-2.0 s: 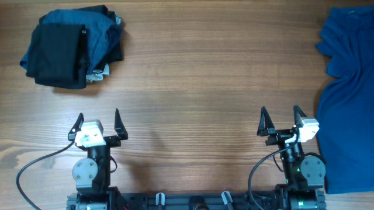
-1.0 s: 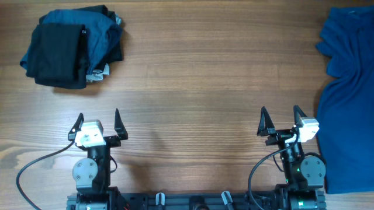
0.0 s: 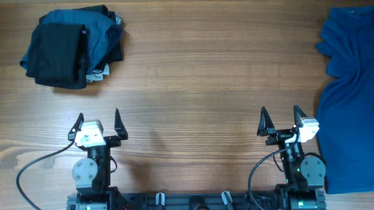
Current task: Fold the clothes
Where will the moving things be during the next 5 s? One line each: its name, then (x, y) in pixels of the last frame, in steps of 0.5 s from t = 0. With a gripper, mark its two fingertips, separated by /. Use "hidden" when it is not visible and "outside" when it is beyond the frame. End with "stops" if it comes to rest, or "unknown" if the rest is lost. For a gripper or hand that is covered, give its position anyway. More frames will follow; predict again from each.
robot's right gripper: (264, 108)/(293, 106) (264, 108)/(293, 106) (264, 108)/(293, 106) (264, 108)/(293, 106) (264, 108)/(292, 105) (279, 107)/(313, 98) (291, 35)/(327, 38) (316, 33)/(345, 34) (304, 48)/(323, 45) (307, 49)/(325, 45) (317, 51)/(329, 49)

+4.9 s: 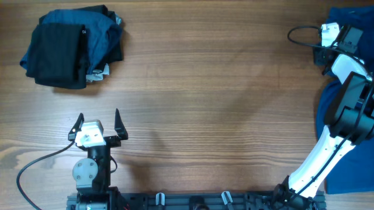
blue polo shirt: (352, 104) (348, 101) (344, 98) (332, 93) (295, 91) (257, 94) (241, 97) stops
robot's left gripper: (82, 114)/(115, 110) (82, 114)/(115, 110) (82, 114)/(115, 110) (82, 114)/(115, 110) (82, 114)/(115, 110) (82, 114)/(115, 110) (82, 114)/(115, 110) (82, 114)/(115, 110) (82, 114)/(115, 110) (100, 104)/(132, 110) (122, 63)/(150, 66)
robot's right gripper: (317, 51)/(331, 48) (320, 51)/(324, 50) (316, 50)/(316, 50) (228, 48)/(228, 48) (179, 63)/(179, 63) (122, 116)/(123, 115) (144, 82)/(155, 80) (246, 60)/(266, 65) (282, 54)/(307, 65) (285, 45)/(309, 56) (285, 45)/(310, 56)

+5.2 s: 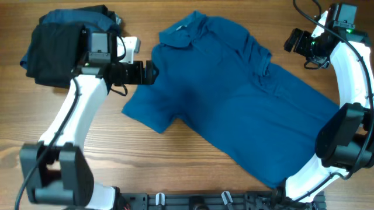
blue polo shirt: (241, 97) (241, 97) (241, 97) (241, 97) (241, 97) (237, 99) (228, 104) (223, 107) stops
robot's left gripper: (133, 71)/(157, 72) (151, 86)/(151, 86) (144, 98)/(144, 98) (139, 106)/(139, 106) (139, 100)/(139, 100) (132, 109)/(132, 109) (117, 127)/(117, 127) (136, 75)/(137, 74) (129, 89)/(155, 84) stops
robot's right gripper: (285, 45)/(310, 56) (285, 45)/(310, 56) (285, 45)/(310, 56) (285, 45)/(310, 56) (285, 45)/(310, 56) (285, 45)/(310, 56) (285, 45)/(310, 56) (285, 45)/(310, 56) (285, 32)/(307, 44) (239, 46)/(248, 52) (240, 46)/(246, 52)

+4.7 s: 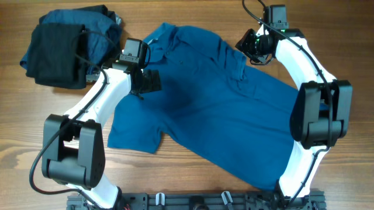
robot's right gripper: (236, 46)/(244, 52) (241, 47)/(247, 53) (238, 52)/(243, 59) (236, 54)/(241, 60) (242, 52)/(242, 52) (252, 30)/(252, 30) (259, 13)/(259, 13) (253, 30)/(253, 30) (241, 44)/(241, 44) (243, 48)/(243, 48) (256, 31)/(256, 31)

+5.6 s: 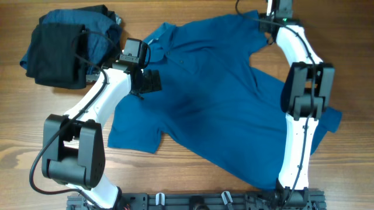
robot's left gripper: (129, 89)/(155, 84) (129, 89)/(155, 84) (129, 89)/(155, 85) (129, 89)/(155, 85) (124, 91)/(151, 89) (163, 39)/(163, 39) (164, 54)/(164, 54) (146, 61)/(146, 61) (131, 47)/(141, 44) (124, 47)/(151, 38) (124, 47)/(151, 38)
robot's right gripper: (269, 19)/(269, 19) (254, 39)/(254, 39) (256, 27)/(256, 27) (262, 15)/(266, 15) outside/(327, 0) outside/(328, 3) outside/(328, 3) outside/(328, 3) outside/(326, 5) (315, 64)/(325, 71) (326, 97)/(332, 105)

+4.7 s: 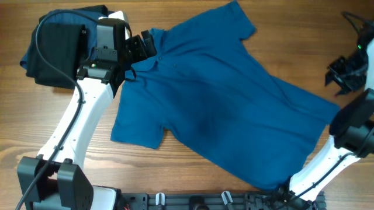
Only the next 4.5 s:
robot's left gripper: (124, 47)/(151, 38) (124, 47)/(151, 38) (124, 47)/(151, 38) (124, 47)/(151, 38) (124, 47)/(151, 38) (124, 47)/(151, 38) (124, 47)/(151, 38) (124, 47)/(151, 38) (126, 34)/(153, 26) (146, 18)/(169, 15)
robot's right gripper: (326, 86)/(335, 94) (326, 100)/(332, 110) (319, 110)/(323, 119) (315, 113)/(319, 122) (318, 115)/(318, 116) (331, 93)/(331, 93) (329, 62)/(333, 76) (338, 29)/(354, 49) (329, 41)/(346, 63) (329, 42)/(345, 63)

